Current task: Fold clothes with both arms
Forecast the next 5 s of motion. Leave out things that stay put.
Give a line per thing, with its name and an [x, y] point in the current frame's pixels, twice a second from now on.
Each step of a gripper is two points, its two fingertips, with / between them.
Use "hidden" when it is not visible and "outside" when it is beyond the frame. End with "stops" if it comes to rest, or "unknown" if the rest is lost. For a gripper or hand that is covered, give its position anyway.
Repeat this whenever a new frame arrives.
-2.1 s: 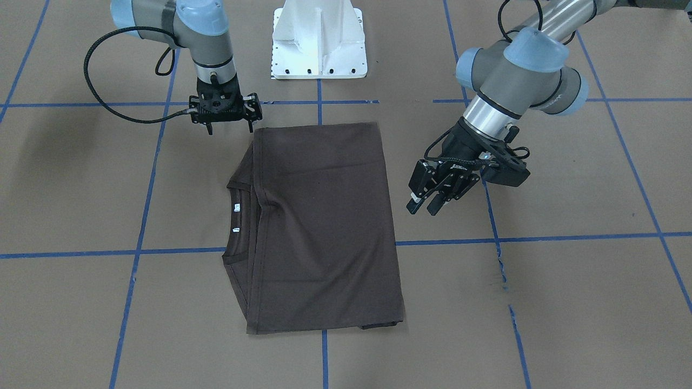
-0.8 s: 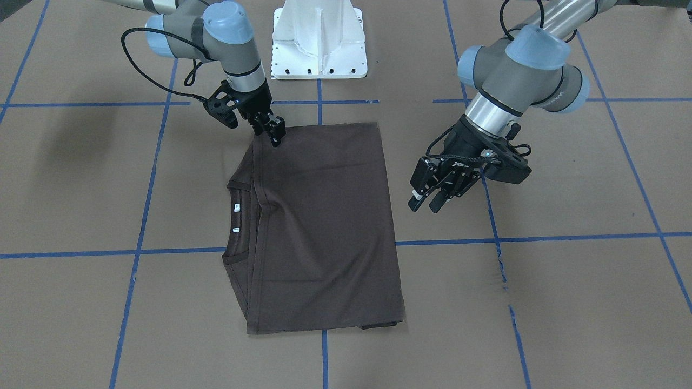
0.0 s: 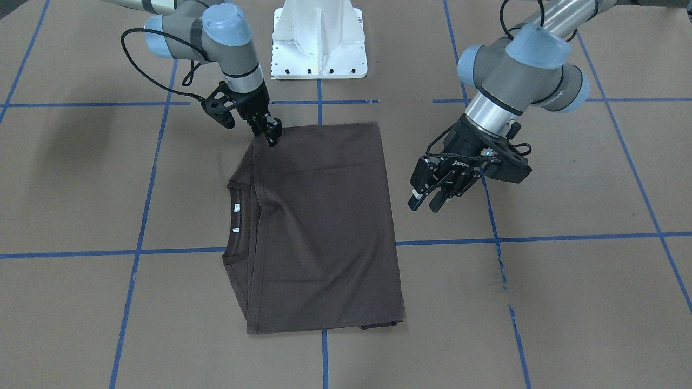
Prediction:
dark brown T-shirt: [316, 228] [316, 228] [316, 228] [317, 227] [316, 224] [314, 221] [312, 217] [311, 213] [311, 207] [311, 202] [306, 185]
robot's left gripper: [431, 211]/[412, 209] [431, 210]/[412, 209] [435, 206]/[416, 204] [439, 201]/[420, 199] [425, 176]/[409, 176] [389, 130]/[376, 132] [376, 117]/[364, 119] [370, 119]/[359, 121] [364, 121]/[360, 121] [371, 105]/[371, 105] [360, 73]/[359, 73]
robot's right gripper: [273, 146]/[259, 136] [273, 146]/[259, 136] [271, 146]/[260, 138] [269, 140]/[267, 139] [263, 129]/[262, 128] [259, 126]/[258, 125] [260, 125]/[259, 125] [260, 125]/[259, 125] [260, 125]/[259, 124] [261, 115]/[260, 114] [258, 76]/[257, 75]

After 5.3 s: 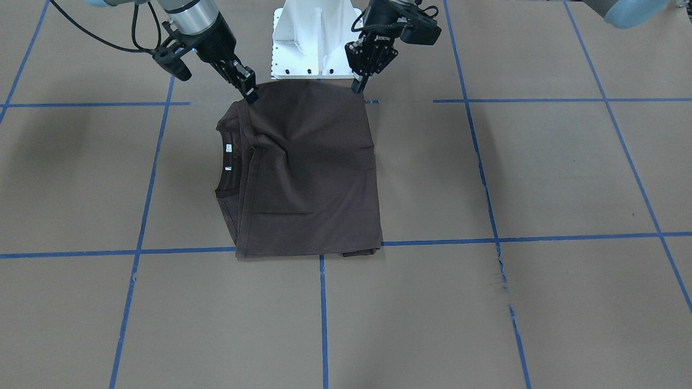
dark brown T-shirt: [303, 172] [304, 186] [304, 200] [305, 211] stops
robot's left gripper: [356, 92]/[355, 92] [373, 158]/[373, 158] [378, 217]/[377, 217] [399, 254]/[376, 259] [433, 223]/[394, 223] [388, 206]/[373, 207] [369, 211]/[369, 211] [366, 224]/[366, 224] [374, 275]/[374, 275] [376, 305]/[376, 305] [350, 239]/[349, 239]
robot's right gripper: [254, 101]/[252, 100] [252, 155]/[251, 154] [252, 203]/[250, 202] [245, 262]/[226, 243] [221, 265]/[196, 240] [221, 256]/[195, 234] [224, 250]/[198, 228] [224, 249]/[198, 227] [225, 247]/[199, 226] [228, 245]/[202, 224] [239, 236]/[212, 216]

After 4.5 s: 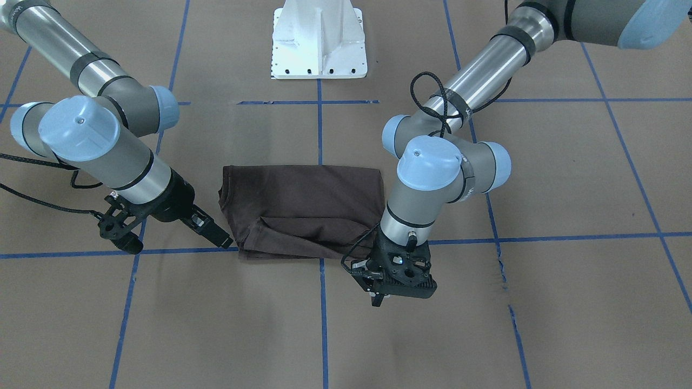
dark brown T-shirt: [305, 211] [305, 211] [305, 211] [305, 211] [305, 212] [305, 213] [306, 214] [306, 214] [305, 217] [303, 225] [302, 230]
robot's left gripper: [375, 303]/[375, 303] [348, 236]/[348, 236] [332, 218]/[332, 218] [328, 226]/[328, 226] [336, 277]/[336, 277] [344, 302]/[343, 302] [401, 269]/[401, 269] [447, 249]/[431, 245] [471, 236]/[428, 224] stops
robot's right gripper: [228, 245]/[203, 223] [239, 236]/[213, 215] [239, 232]/[213, 213] [236, 233]/[210, 213] [231, 233]/[205, 213] [253, 224]/[227, 205] [298, 205]/[275, 190] [306, 198]/[304, 197] [311, 209]/[311, 209] [309, 223]/[309, 223] [306, 234]/[306, 234]

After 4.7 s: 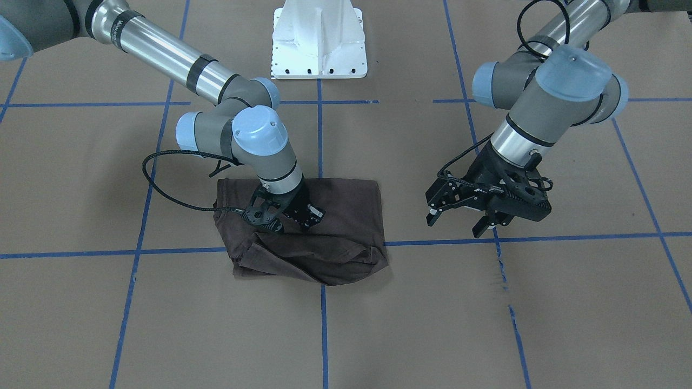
robot's left gripper: [472, 235]/[430, 224] [473, 235]/[431, 224] [473, 235]/[431, 224] [473, 235]/[431, 224] [474, 233]/[432, 224] [512, 216]/[471, 206] [631, 197]/[586, 185] outside outside stops
robot's right gripper: [307, 228]/[307, 228] [306, 236]/[306, 236] [302, 245]/[302, 245] [281, 286]/[281, 286] [256, 325]/[256, 325] [169, 311]/[169, 311] outside outside outside outside outside

